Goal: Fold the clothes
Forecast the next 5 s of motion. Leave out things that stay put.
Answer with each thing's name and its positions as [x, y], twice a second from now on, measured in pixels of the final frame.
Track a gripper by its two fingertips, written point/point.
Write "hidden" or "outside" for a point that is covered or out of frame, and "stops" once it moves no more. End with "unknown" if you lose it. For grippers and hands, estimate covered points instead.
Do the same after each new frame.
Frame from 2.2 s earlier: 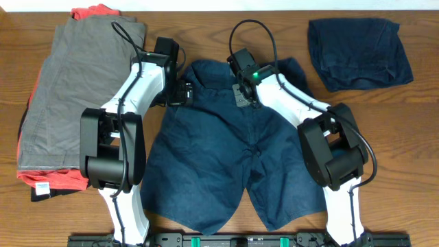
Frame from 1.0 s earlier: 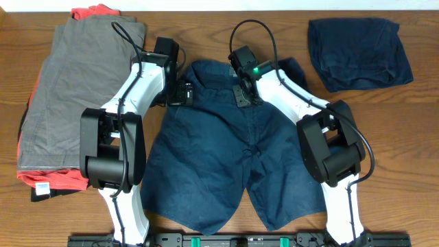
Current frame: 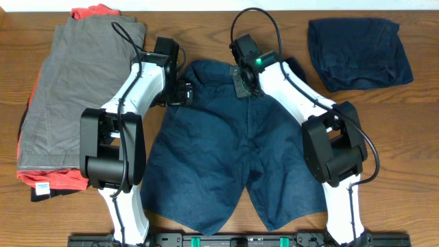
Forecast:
dark blue shorts: [237, 145] [238, 135] [241, 123] [241, 123] [241, 123] [241, 123] [229, 126] [209, 130] [204, 131] [204, 131] [205, 127]
robot's left gripper: [157, 103]/[187, 103] [157, 103]/[187, 103] [156, 105]/[186, 104] [149, 95]/[179, 94] [161, 73]/[189, 79] [176, 73]/[197, 79] [174, 92]/[175, 92] [118, 133]/[136, 124] [101, 120]/[134, 106] [90, 108]/[126, 92] [90, 101]/[125, 85]
robot's right gripper: [249, 88]/[249, 88] [248, 61]/[248, 61] [250, 52]/[266, 50] [250, 60]/[281, 55] [251, 68]/[284, 63] [253, 73]/[281, 69] [254, 73]/[280, 69] [253, 76]/[279, 73] [257, 105]/[281, 102] [250, 140]/[272, 135] [260, 117]/[279, 116]

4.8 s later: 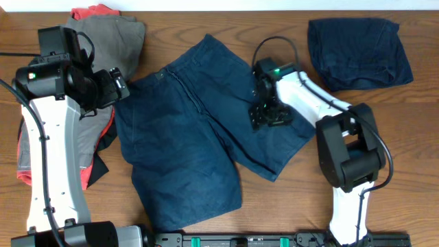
dark blue shorts: [204, 131] [205, 121] [213, 100] [215, 99] [215, 99] [215, 99] [215, 99] [216, 99] [222, 98] [228, 98] [232, 97]
robot's left gripper: [90, 106]/[125, 90] [104, 92]/[139, 79] [132, 91]/[164, 82] [129, 85]/[162, 81] [128, 93]/[160, 95] [115, 101]/[148, 99] [106, 103]/[139, 99] [106, 103]/[139, 99] [106, 105]/[139, 100] [118, 117]/[149, 112] [133, 115]/[162, 107]
robot's right gripper: [256, 127]/[277, 125] [256, 93]/[274, 91] [254, 60]/[273, 58] [279, 57]/[303, 56] [259, 75]/[289, 69] [253, 107]/[278, 100] [250, 117]/[278, 110] [261, 137]/[279, 133] [292, 121]/[292, 121] [298, 104]/[315, 103] [284, 87]/[313, 88]

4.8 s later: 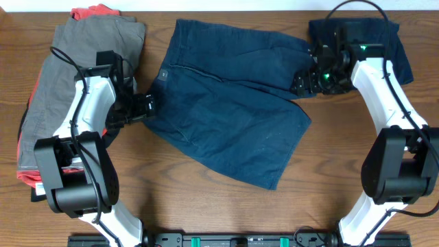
dark blue shorts: [232, 97] [232, 97] [232, 98] [224, 106] [215, 116] [216, 116] [216, 115] [217, 115] [217, 114] [216, 113] [217, 106]
robot's left gripper: [127, 124]/[157, 116] [139, 119]/[167, 106] [144, 118]/[153, 110] [145, 128]/[145, 127] [128, 155]/[128, 154] [136, 135]/[137, 135] [132, 127]/[132, 126] [132, 126]/[132, 126] [132, 127]/[132, 127] [132, 129]/[132, 128] [131, 132]/[132, 132]
robot's right gripper: [290, 88]/[319, 88] [289, 91]/[321, 99] [288, 92]/[319, 102] [277, 101]/[309, 109] [275, 113]/[306, 120] [263, 121]/[294, 125] [255, 153]/[281, 153] [251, 194]/[277, 190] [257, 200]/[273, 198] [265, 198]/[265, 198] [277, 157]/[277, 157]

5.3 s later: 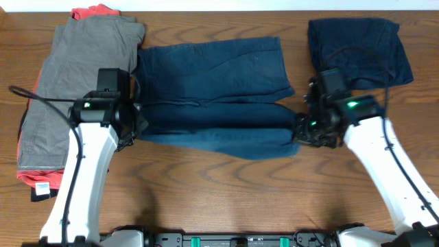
dark blue shorts: [218, 98] [230, 94] [234, 95] [234, 95] [228, 92] [228, 89] [228, 85] [227, 85] [227, 85] [225, 85] [222, 86]
robot's left gripper: [131, 133]/[132, 132] [148, 131]/[149, 131] [147, 137]/[148, 136] [151, 104]/[152, 104] [141, 81]/[142, 80] [147, 69]/[147, 69] [137, 67]/[157, 52] [128, 79]/[159, 65] [133, 100]/[166, 93] [137, 104]/[171, 101] [124, 93]/[157, 89]
robot's right gripper: [298, 138]/[298, 138] [333, 128]/[333, 128] [336, 110]/[336, 110] [318, 75]/[318, 75] [298, 60]/[298, 60] [289, 57]/[289, 57] [280, 44]/[295, 42] [267, 66]/[294, 63] [261, 91]/[271, 89] [288, 113]/[294, 113] [290, 111]/[301, 111]

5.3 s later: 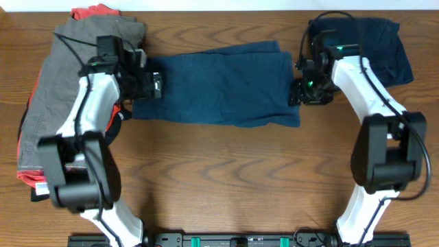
dark blue shorts: [219, 86] [220, 86] [220, 86] [221, 86] [221, 88] [219, 98] [227, 99] [236, 94] [244, 90] [232, 102] [231, 105]
robot's left gripper: [137, 92]/[165, 90] [138, 95]/[165, 93] [134, 97]/[162, 95] [150, 97]/[161, 96] [153, 98]/[154, 98] [149, 113]/[150, 113] [171, 99]/[172, 99] [221, 77]/[222, 77] [249, 76]/[250, 76] [209, 96]/[210, 96] [199, 84]/[200, 84]
robot's right gripper: [290, 102]/[306, 102] [290, 94]/[311, 93] [290, 93]/[311, 92] [291, 91]/[311, 89] [296, 69]/[296, 69] [281, 88]/[281, 88] [276, 88]/[276, 88] [270, 89]/[270, 89] [270, 89]/[270, 89] [270, 87]/[270, 87] [259, 89]/[259, 89]

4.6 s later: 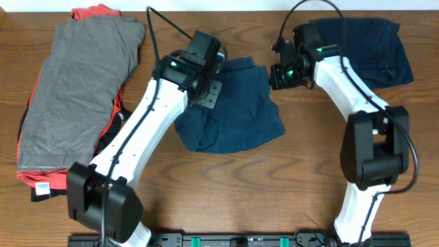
dark blue shorts: [229, 105] [231, 104] [237, 104] [239, 104] [240, 104] [241, 104] [241, 104] [244, 104] [246, 105] [248, 106] [249, 107]
robot's left gripper: [204, 93]/[205, 93] [197, 83]/[198, 83] [214, 78]/[215, 78] [244, 88]/[245, 88] [249, 91]/[250, 91] [251, 86]/[278, 99] [181, 45]/[217, 51] [150, 56]/[186, 57] [151, 58]/[187, 59] stops
robot's right gripper: [270, 81]/[270, 81] [259, 93]/[259, 93] [257, 98]/[257, 98] [256, 97]/[256, 97] [284, 62]/[284, 62] [298, 60]/[299, 60] [264, 83]/[286, 84] [245, 92]/[270, 90] [255, 98]/[283, 93] [262, 100]/[291, 95] [269, 98]/[299, 95]

